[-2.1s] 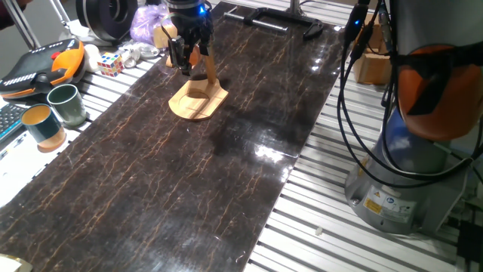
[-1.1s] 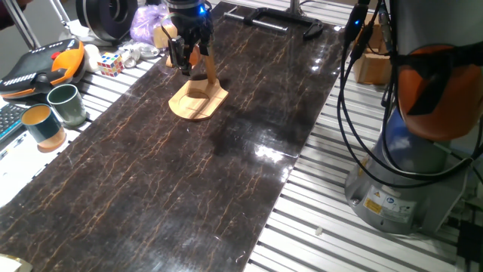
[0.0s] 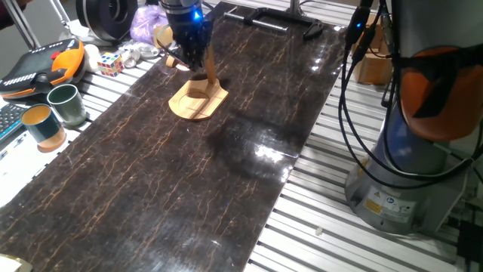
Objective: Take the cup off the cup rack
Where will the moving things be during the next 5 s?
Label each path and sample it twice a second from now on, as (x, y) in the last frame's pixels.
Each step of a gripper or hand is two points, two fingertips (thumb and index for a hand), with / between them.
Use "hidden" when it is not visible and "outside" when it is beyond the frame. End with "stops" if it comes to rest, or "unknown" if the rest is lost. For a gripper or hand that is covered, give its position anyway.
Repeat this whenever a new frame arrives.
robot gripper: (189, 71)/(202, 66) (183, 67)/(201, 69) (175, 67)/(197, 70) (166, 69)/(192, 72) (158, 71)/(186, 76) (153, 71)/(182, 79) (151, 72)/(182, 80) (151, 72)/(181, 81) (150, 72)/(181, 81) (151, 71)/(179, 82) (154, 70)/(177, 83)

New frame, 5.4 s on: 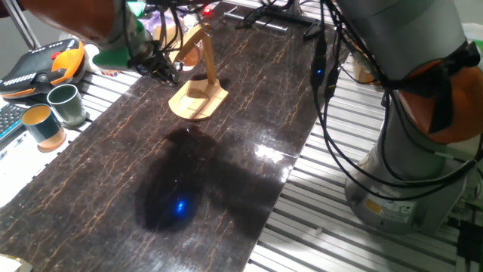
robot gripper: (155, 69)/(176, 83) (160, 69)/(172, 86) (162, 69)/(170, 86) (162, 69)/(169, 87) (162, 69)/(170, 86) (162, 68)/(170, 86) (163, 67)/(170, 85) (162, 66)/(170, 84) (155, 70)/(163, 88) (149, 68)/(162, 84) (148, 66)/(163, 80)
human hand: outside outside outside outside outside outside outside (23, 58)/(31, 49) (121, 83)/(133, 78) (165, 101)/(181, 100) (170, 109)/(185, 109)

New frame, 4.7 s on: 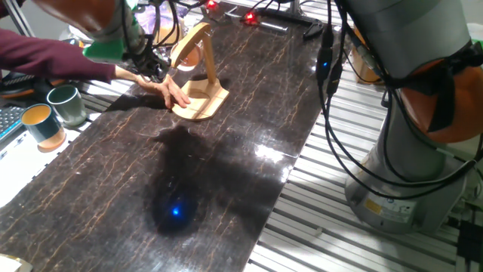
robot gripper: (148, 66)/(163, 80) (148, 66)/(163, 80) (148, 66)/(163, 80) (146, 66)/(161, 82) (151, 66)/(163, 82) (156, 66)/(167, 82) (158, 65)/(168, 81) (160, 64)/(169, 79) (161, 63)/(170, 78) (160, 62)/(169, 78) (155, 64)/(164, 81)
human hand: (168, 107)/(186, 107) (171, 111)/(185, 110) (173, 115)/(185, 114) (115, 79)/(130, 78) outside outside outside outside outside outside outside

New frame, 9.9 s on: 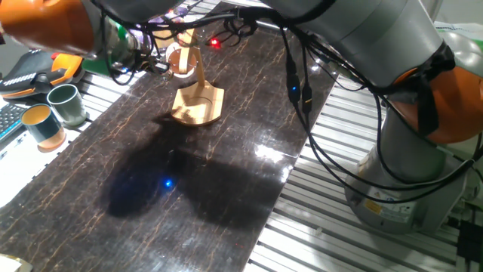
robot gripper: (164, 58)/(171, 74) (166, 59)/(176, 75) (166, 57)/(177, 73) (165, 58)/(175, 73) (163, 59)/(172, 74) (160, 58)/(169, 73) (162, 56)/(170, 71) (163, 56)/(170, 70) (164, 56)/(170, 68) (165, 58)/(168, 64) (165, 59)/(167, 63)

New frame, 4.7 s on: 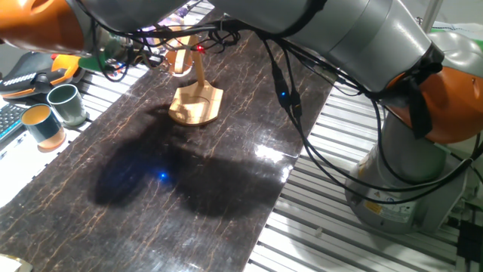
robot gripper: (165, 59)/(168, 63) (165, 58)/(167, 63) (165, 58)/(167, 62) (165, 57)/(167, 62) (165, 55)/(166, 60) (165, 53)/(166, 58) (164, 52)/(166, 56) (163, 50)/(165, 55) stops

